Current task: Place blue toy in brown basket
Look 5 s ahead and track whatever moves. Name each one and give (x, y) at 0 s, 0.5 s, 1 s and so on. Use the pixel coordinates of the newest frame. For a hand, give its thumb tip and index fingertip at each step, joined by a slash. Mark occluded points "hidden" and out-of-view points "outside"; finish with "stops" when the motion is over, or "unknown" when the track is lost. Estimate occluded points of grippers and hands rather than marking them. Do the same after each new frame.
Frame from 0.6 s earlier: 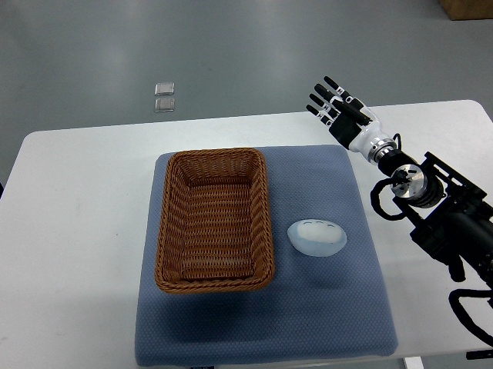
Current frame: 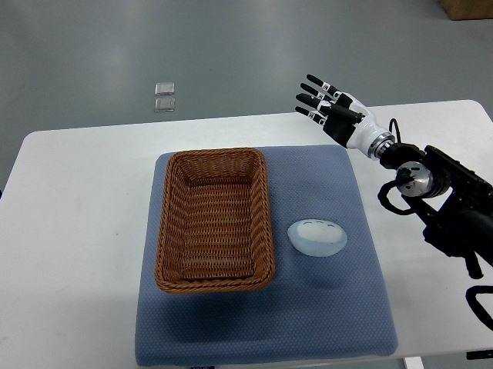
light blue plush toy: (317, 238) (317, 238) (317, 238) (317, 238) (317, 238) (317, 238) (287, 209) (257, 181) (233, 175) (218, 201) (216, 208)
black and white robot hand: (328, 107)/(308, 77) (337, 163)/(303, 127) (342, 212)/(298, 171) (336, 231)/(297, 189) (331, 249)/(296, 206) (322, 258)/(291, 215) (290, 225)/(265, 188) (259, 192)/(240, 160) (232, 183)/(218, 156) (215, 211)/(202, 185) (212, 213)/(194, 182)

